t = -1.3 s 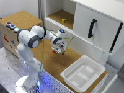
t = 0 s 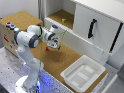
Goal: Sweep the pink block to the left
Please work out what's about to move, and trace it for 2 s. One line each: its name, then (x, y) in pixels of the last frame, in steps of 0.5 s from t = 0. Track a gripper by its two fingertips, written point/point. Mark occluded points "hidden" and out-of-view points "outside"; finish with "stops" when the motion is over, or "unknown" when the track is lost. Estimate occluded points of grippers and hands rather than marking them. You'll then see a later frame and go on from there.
gripper: (51, 46)/(51, 46) (51, 44)/(51, 44) (51, 44)/(48, 43) (53, 44)/(46, 42) (53, 44)/(46, 42)

